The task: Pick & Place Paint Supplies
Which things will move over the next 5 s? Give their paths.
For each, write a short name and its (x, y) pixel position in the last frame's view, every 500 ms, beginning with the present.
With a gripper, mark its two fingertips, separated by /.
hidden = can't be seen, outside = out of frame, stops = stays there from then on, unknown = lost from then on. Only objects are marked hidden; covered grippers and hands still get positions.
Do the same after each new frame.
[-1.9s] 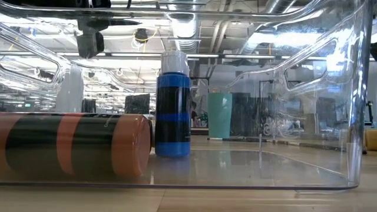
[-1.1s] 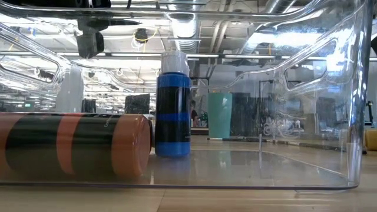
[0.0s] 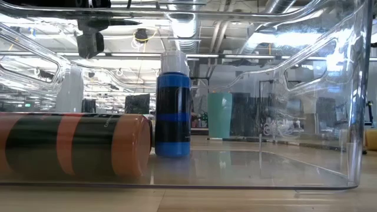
robot's left gripper: (138, 16)/(138, 2) (137, 16)/(138, 2) (137, 16)/(138, 3) (137, 16)/(138, 3) (137, 17)/(138, 3) (137, 17)/(137, 3) (137, 17)/(138, 3) (142, 28)/(144, 16) (148, 40)/(151, 31) (148, 53)/(151, 44) (141, 69)/(145, 61)
robot's right gripper: outside outside outside outside outside (362, 114)/(362, 114) (261, 37)/(261, 37) (227, 7)/(227, 7) (214, 28)/(214, 28) (220, 50)/(220, 50) (225, 63)/(225, 63)

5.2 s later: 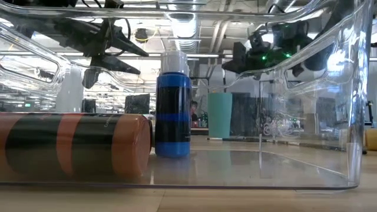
robot's left gripper: (141, 69)/(145, 61) (142, 70)/(145, 61) (142, 70)/(145, 61) (142, 69)/(145, 61) (142, 67)/(145, 58) (142, 64)/(145, 55) (142, 62)/(145, 53) stops
robot's right gripper: (222, 71)/(222, 71) (219, 75)/(221, 76) (220, 61)/(223, 64) (236, 18)/(236, 25) (258, 77)/(262, 83) (258, 106)/(263, 109) (254, 129)/(260, 131) (251, 142)/(256, 143) (250, 140)/(253, 142) (251, 137)/(254, 141) (220, 69)/(222, 77)

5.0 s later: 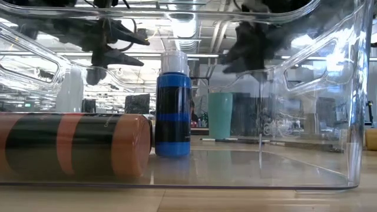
robot's left gripper: (144, 61)/(147, 51) (172, 47)/(172, 39) (184, 62)/(186, 55) (187, 10)/outside outside outside outside outside outside outside outside
robot's right gripper: (220, 69)/(222, 77) (221, 47)/(223, 54) (222, 47)/(225, 54) (229, 65)/(232, 70) (229, 64)/(231, 70) stops

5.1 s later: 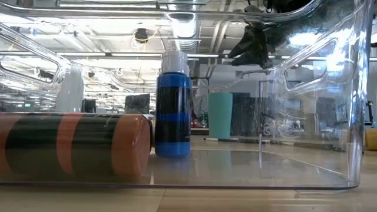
robot's left gripper: outside outside (199, 31)/(199, 31) (209, 53)/(209, 53) (194, 88)/(194, 88) (179, 108)/(179, 108) (182, 107)/(182, 107) (184, 105)/(184, 105) (185, 104)/(185, 104) (193, 97)/(193, 97) (198, 92)/(198, 92)
robot's right gripper: (227, 62)/(230, 68) (227, 54)/(229, 61) (227, 45)/(228, 56) (250, 79)/(253, 91) (255, 103)/(259, 110) (251, 118)/(253, 123) (237, 112)/(240, 116) (258, 142)/(262, 144) (236, 131)/(238, 133) (232, 128)/(234, 130) (228, 142)/(230, 143)

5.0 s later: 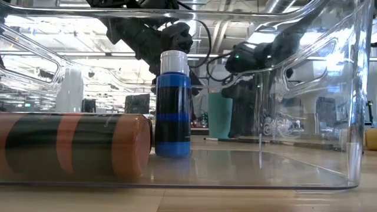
robot's left gripper: (198, 92)/(198, 92) (198, 92)/(198, 92) (198, 92)/(198, 92) (198, 92)/(198, 92) (198, 92)/(198, 91) (198, 92)/(198, 92) (198, 92)/(198, 92) (198, 92)/(198, 92) (188, 105)/(188, 105) (186, 79)/(186, 79) (179, 33)/(179, 33)
robot's right gripper: (228, 142)/(230, 143) (223, 144)/(225, 145) (226, 144)/(228, 145) (227, 142)/(229, 143) (226, 137)/(228, 138) (228, 119)/(229, 121) (225, 118)/(227, 120) (227, 110)/(229, 112) (222, 115)/(224, 117) (226, 106)/(227, 107) (232, 129)/(234, 130)

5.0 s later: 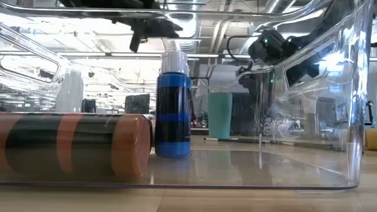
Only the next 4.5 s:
long dark paintbrush: (310, 145) (311, 145) (317, 148) (315, 149) (315, 149) (317, 148) (318, 148) stops
olive-handled paintbrush: (271, 140) (271, 140) (282, 142) (286, 143) (286, 143) (286, 143) (285, 141) stops
robot's left gripper: (179, 33)/(179, 33) (175, 12)/(175, 12) (163, 43)/(163, 43) (163, 47)/(163, 47) stops
robot's right gripper: (232, 129)/(234, 130) (229, 141)/(231, 142) (222, 130)/(224, 131) (233, 122)/(237, 124) (235, 124)/(239, 125) (238, 140)/(242, 140) (238, 144)/(243, 145) (241, 147)/(242, 147) (240, 139)/(240, 139) (237, 132)/(237, 132)

